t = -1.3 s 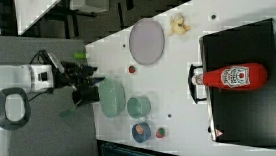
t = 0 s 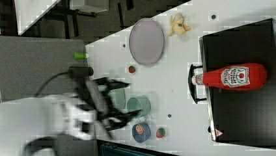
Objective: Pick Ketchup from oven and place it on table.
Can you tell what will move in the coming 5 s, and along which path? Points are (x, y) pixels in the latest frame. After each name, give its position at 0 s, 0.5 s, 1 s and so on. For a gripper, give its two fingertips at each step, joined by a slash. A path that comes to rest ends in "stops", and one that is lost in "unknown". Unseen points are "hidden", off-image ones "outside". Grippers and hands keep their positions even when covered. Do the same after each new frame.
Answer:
red plush ketchup bottle: (232, 77) (232, 77) (232, 77) (232, 77) (234, 75) (236, 73) (224, 70) (190, 68) (122, 70) (119, 75) (130, 80)
black robot gripper: (130, 84)/(142, 111) (160, 76)/(168, 105) (190, 68)/(193, 99) (220, 59)/(219, 93) (225, 59)/(225, 90) (229, 60)/(229, 87) (218, 58)/(220, 84) (184, 57)/(188, 82) (117, 61)/(125, 80) (114, 68)/(123, 82) (127, 75)/(134, 85)

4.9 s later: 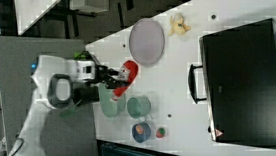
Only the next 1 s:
red plush ketchup bottle: (125, 79) (145, 84) (163, 88)
black robot gripper: (122, 74)/(129, 84) (142, 79)/(148, 89) (160, 83)/(166, 94)

